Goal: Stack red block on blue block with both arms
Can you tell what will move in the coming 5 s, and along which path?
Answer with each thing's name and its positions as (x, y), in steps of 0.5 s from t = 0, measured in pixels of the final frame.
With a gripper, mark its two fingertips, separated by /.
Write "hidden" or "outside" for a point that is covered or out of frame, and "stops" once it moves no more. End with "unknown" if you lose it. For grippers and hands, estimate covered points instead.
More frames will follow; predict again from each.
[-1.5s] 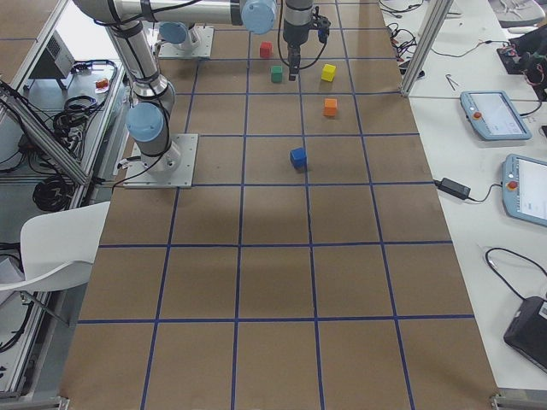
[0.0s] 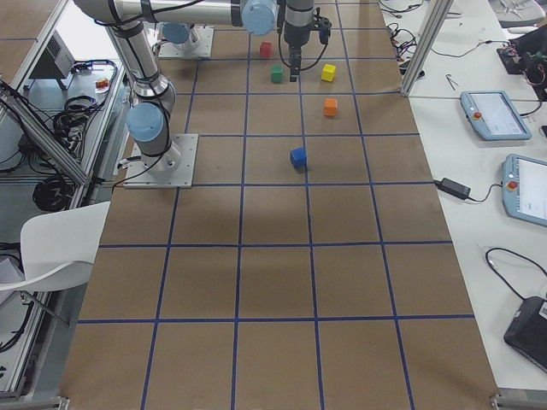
red block: (266, 50) (269, 48) (271, 46) (274, 44) hidden hidden (299, 85) (301, 88) stops
robot's left gripper: (281, 22)/(278, 33) (270, 38)/(266, 48) (266, 43)/(262, 54) (276, 41)/(274, 47) (294, 38)/(293, 45) (297, 64)/(296, 71) (300, 80)/(300, 86) (302, 77)/(302, 89) (309, 49)/(310, 61) (303, 4)/(301, 15) outside
robot's right gripper: (292, 64)/(293, 81) (292, 64)/(293, 82) (293, 64)/(293, 82) (293, 64)/(293, 82) (293, 65)/(293, 82) (292, 65)/(293, 82) (293, 64)/(293, 82) (292, 63)/(293, 81) (292, 65)/(292, 82) (302, 70)/(303, 87) (310, 68)/(314, 83)

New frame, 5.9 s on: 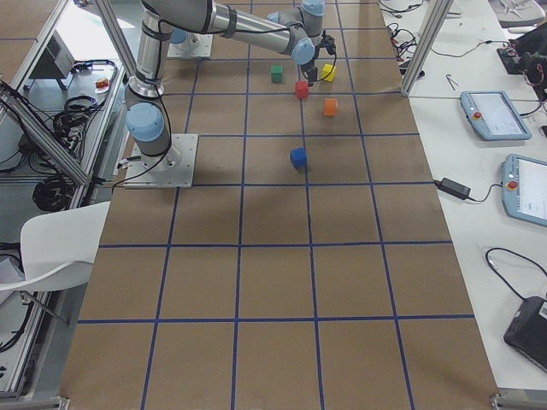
red block: (302, 90) (302, 90) (302, 90) (304, 90) (308, 91) (311, 92) (307, 112) (301, 138) (299, 144) (299, 147) (298, 149)
robot's right gripper: (303, 73)/(309, 87) (301, 76)/(306, 91) (299, 81)/(304, 95) (299, 85)/(302, 95) (303, 79)/(305, 88) (309, 84)/(310, 94) (306, 105)/(307, 115) (299, 133)/(302, 144) (297, 141)/(301, 152) stops

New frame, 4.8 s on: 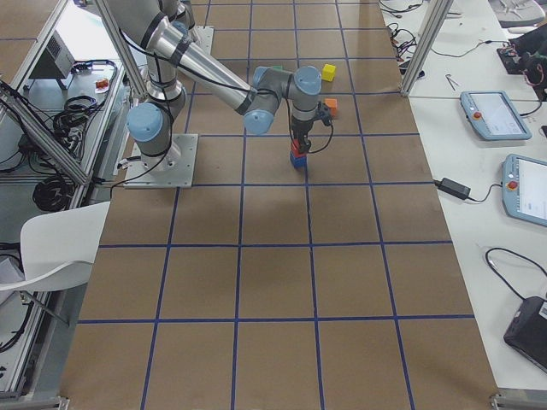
robot's right gripper: (296, 143)/(301, 153) (297, 143)/(301, 153) (296, 143)/(301, 154) (295, 139)/(302, 156) (298, 130)/(305, 148) (303, 101)/(309, 121) (304, 77)/(306, 96) (301, 67)/(303, 85) (294, 64)/(295, 82) stops

